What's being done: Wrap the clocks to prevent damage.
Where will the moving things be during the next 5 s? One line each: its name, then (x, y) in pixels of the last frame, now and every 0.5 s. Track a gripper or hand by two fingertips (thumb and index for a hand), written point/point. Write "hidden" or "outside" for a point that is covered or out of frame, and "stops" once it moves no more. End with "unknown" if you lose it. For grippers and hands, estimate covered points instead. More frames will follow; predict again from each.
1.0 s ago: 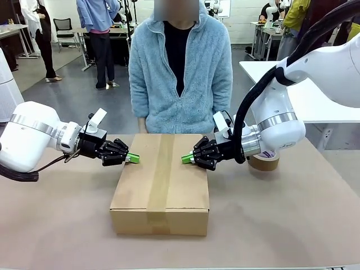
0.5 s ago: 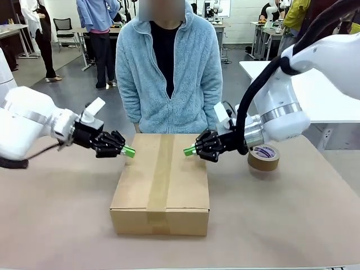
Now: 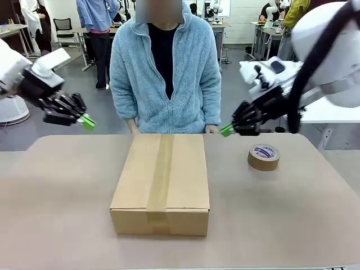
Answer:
taped cardboard box: (162, 184) (162, 184) (162, 183) (165, 163) (201, 131) (251, 103) (279, 90) (294, 83) (306, 84) (315, 88) (317, 89)
hand on the left: (140, 135)/(137, 142) (139, 134)/(134, 146) (139, 132)/(131, 147) (140, 117)/(131, 129) (165, 98)/(161, 107) (211, 84)/(216, 91) (246, 78)/(255, 83) (271, 75)/(280, 80) (287, 78)/(297, 84) (296, 84)/(307, 92) (297, 86)/(310, 94)
hand on the right: (207, 133)/(211, 138) (205, 133)/(209, 145) (201, 133)/(207, 148) (196, 118)/(205, 128) (212, 97)/(219, 104) (235, 79)/(243, 81) (250, 70)/(257, 71) (262, 65)/(267, 68) (272, 67)/(276, 71) (280, 73)/(285, 77) (281, 75)/(287, 79)
robot's left gripper: (95, 128)/(96, 128) (60, 129)/(60, 129) (64, 130)/(64, 130) (63, 130)/(63, 129) (57, 132)/(65, 124) (56, 134)/(66, 123) (48, 136)/(66, 117) (48, 136)/(66, 118) (47, 135)/(64, 117) (10, 110)/(30, 95) outside
robot's right gripper: (220, 135)/(220, 135) (262, 121)/(262, 121) (256, 122)/(256, 123) (256, 122)/(256, 122) (257, 117)/(257, 126) (249, 123)/(250, 135) (253, 118)/(255, 136) (253, 118)/(255, 136) (255, 118)/(256, 135) (300, 101)/(308, 113) (358, 91)/outside

